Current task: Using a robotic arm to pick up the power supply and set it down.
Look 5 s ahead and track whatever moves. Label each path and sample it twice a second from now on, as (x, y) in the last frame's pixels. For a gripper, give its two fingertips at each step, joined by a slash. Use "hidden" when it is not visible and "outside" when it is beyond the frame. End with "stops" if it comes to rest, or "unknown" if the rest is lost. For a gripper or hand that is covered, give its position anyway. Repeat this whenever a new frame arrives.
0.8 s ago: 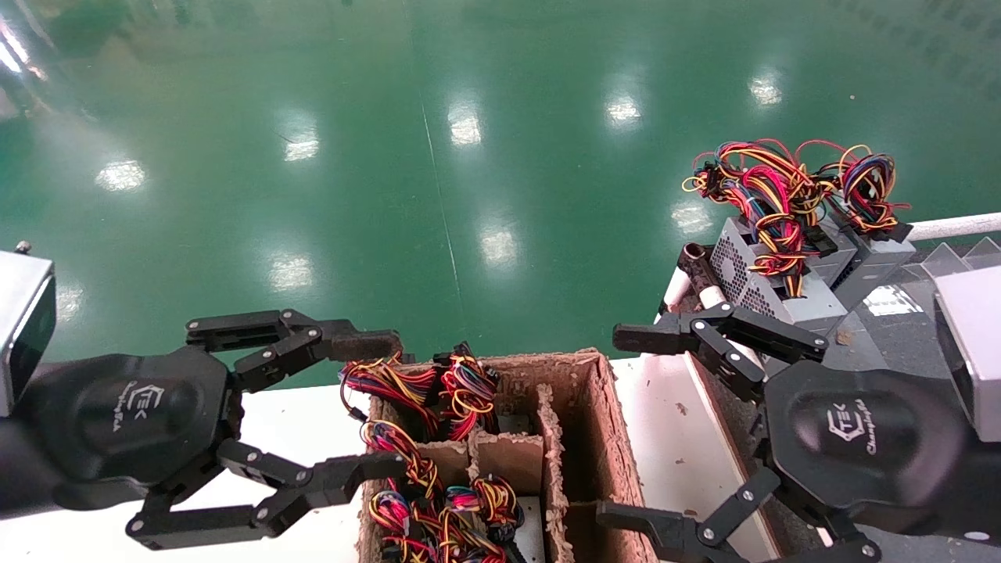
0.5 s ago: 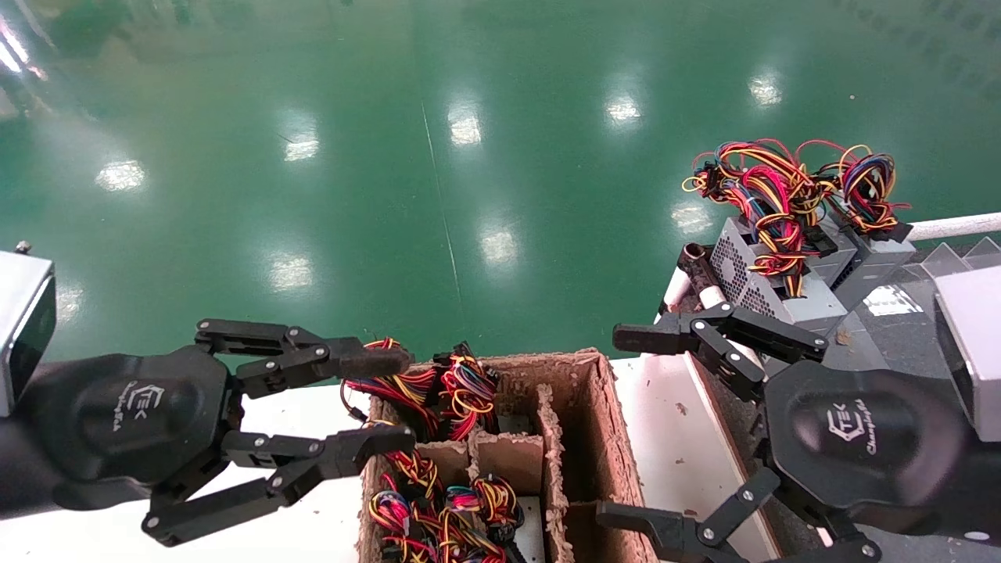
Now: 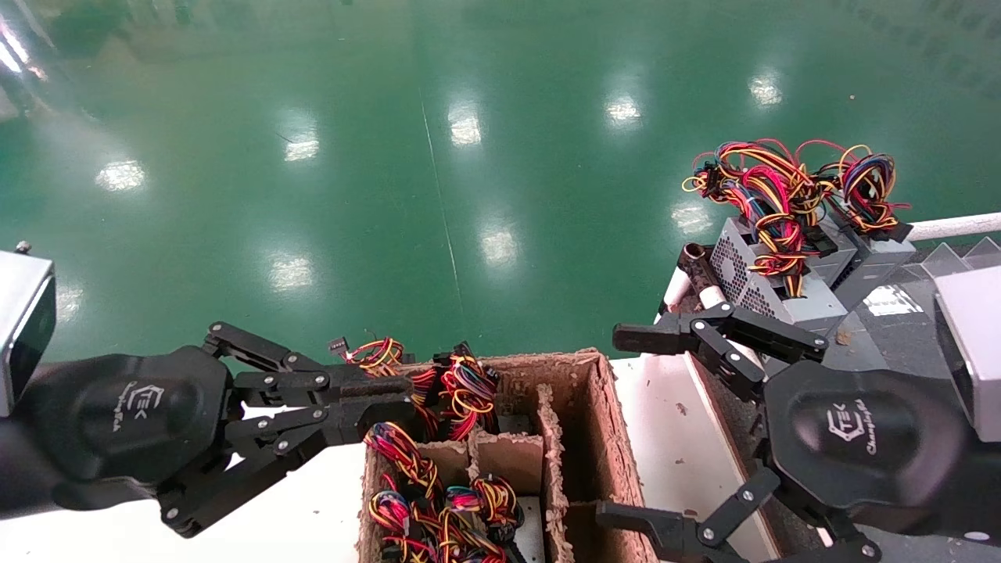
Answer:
grey power supply with coloured cables: (455, 554) (455, 554) (455, 554) (454, 552) (450, 549) (465, 530) (508, 486) (551, 443) (651, 404) (789, 368) (927, 332)
robot's left gripper: (415, 413)/(413, 385) (415, 404)/(415, 394) (415, 419)/(412, 380) (406, 457)/(401, 350) (390, 489)/(385, 329) (385, 497)/(381, 325) stops
robot's right gripper: (633, 519)/(636, 383) outside/(592, 465) outside/(527, 561) outside/(495, 557) outside/(486, 548) outside/(478, 548) (485, 536)/(487, 521) (567, 395)/(569, 383) (753, 186)/(758, 175) outside outside

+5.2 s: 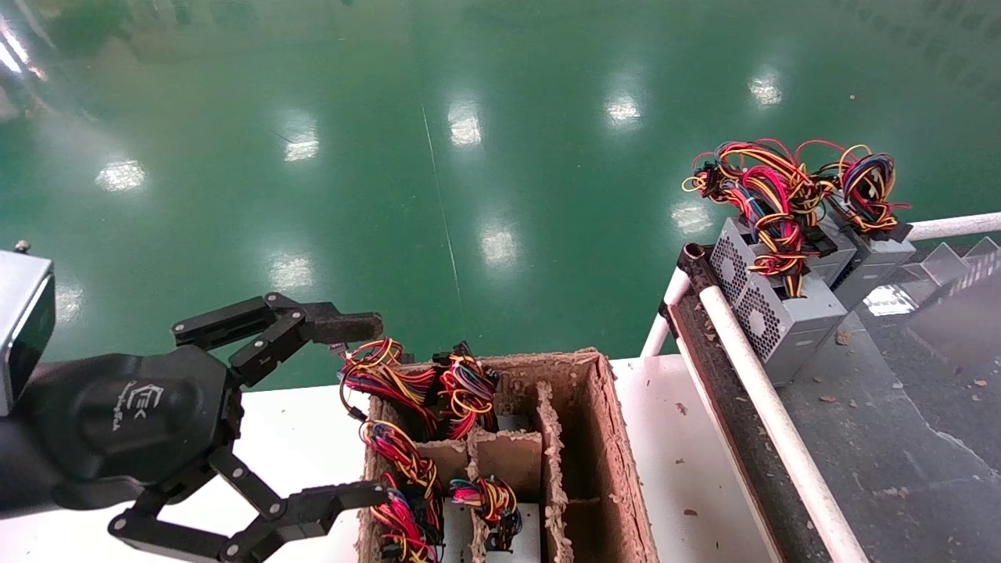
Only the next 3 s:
grey power supply with coloured cables: (982, 317) (935, 323) (887, 329) (866, 315) (845, 300) (845, 305) (846, 310)
robot's right gripper: outside outside (984, 250)/(991, 244) (915, 204)/(920, 199) (883, 190)/(887, 186) (878, 187)/(889, 176) (817, 216)/(845, 178)

